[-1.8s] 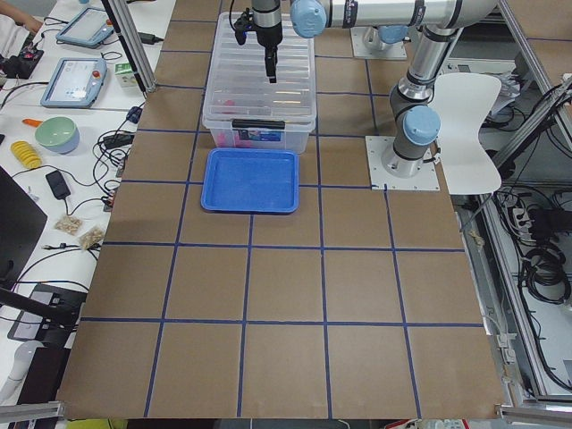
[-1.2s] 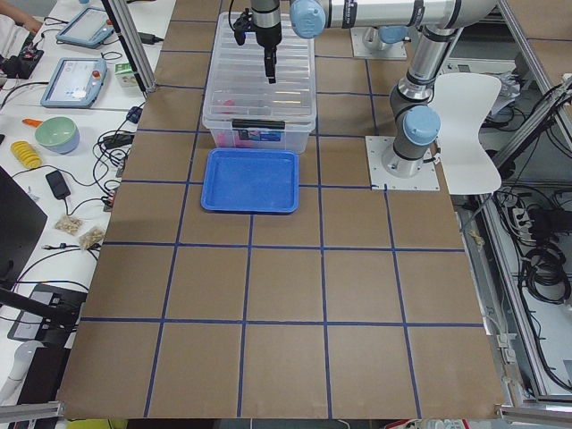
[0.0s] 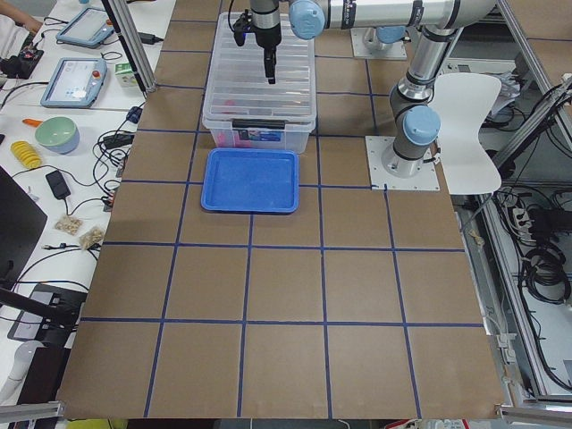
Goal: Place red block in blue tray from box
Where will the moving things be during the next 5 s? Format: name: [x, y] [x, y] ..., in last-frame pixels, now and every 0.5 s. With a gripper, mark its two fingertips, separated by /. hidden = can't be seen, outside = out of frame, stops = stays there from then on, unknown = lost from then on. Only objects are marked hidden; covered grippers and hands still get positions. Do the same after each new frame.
clear ribbed plastic lid: [262, 67] [262, 62] [263, 56] [264, 51] [264, 46] [264, 42] [264, 40] [264, 36] [265, 32] stops
robot's left gripper: [273, 84]/[274, 66] [273, 84]/[274, 65] [270, 83]/[272, 65] [270, 83]/[272, 65] [271, 83]/[272, 64] [271, 83]/[272, 65] [269, 84]/[271, 66] [267, 85]/[269, 66] [266, 86]/[268, 68] [259, 93]/[260, 75] [252, 104]/[254, 88]
robot's right gripper: [261, 21]/[262, 9] [260, 19]/[261, 7] [260, 13]/[261, 2] [261, 10]/outside [262, 6]/outside [262, 1]/outside outside outside outside outside outside

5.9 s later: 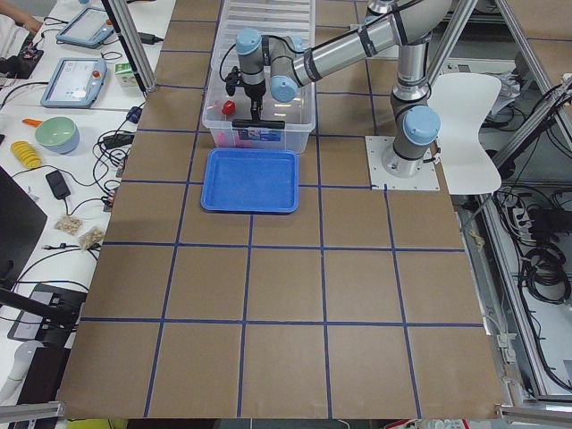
red block: hidden hidden hidden hidden hidden hidden hidden [241, 90] [242, 117] [242, 150] [246, 165]
robot's left gripper: [259, 123]/[261, 110] [261, 127]/[263, 114] [261, 130]/[263, 117] [261, 132]/[262, 119] [260, 132]/[262, 121] [259, 129]/[260, 123] [250, 115]/[251, 108] [243, 94]/[243, 87] [238, 124]/[239, 116] [240, 155]/[241, 146] [246, 174]/[247, 166]

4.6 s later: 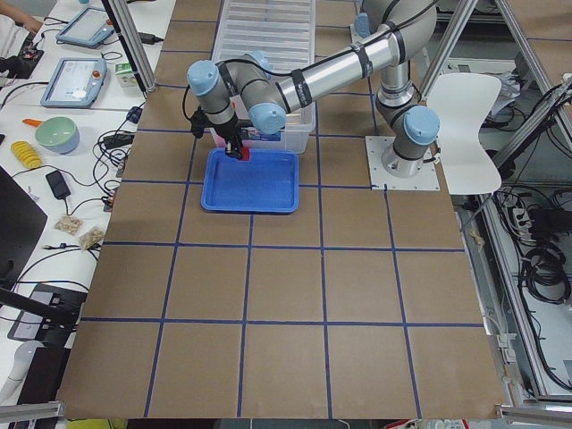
red block: [242, 154] [247, 167] [251, 179] stops
clear ribbed plastic lid: [265, 29] [265, 32] [264, 37] [263, 49] [262, 59] [261, 66] stops
robot's left gripper: [241, 157]/[242, 149] [247, 176]/[247, 168] [252, 183]/[252, 175] [252, 186]/[253, 176] [245, 185]/[245, 164] [239, 166]/[238, 144] [242, 113]/[242, 92] [261, 83]/[262, 65] [271, 84]/[273, 66] stops
robot's right gripper: outside outside outside [268, 0]/outside [266, 11]/outside [264, 13]/[266, 1] outside outside outside stops

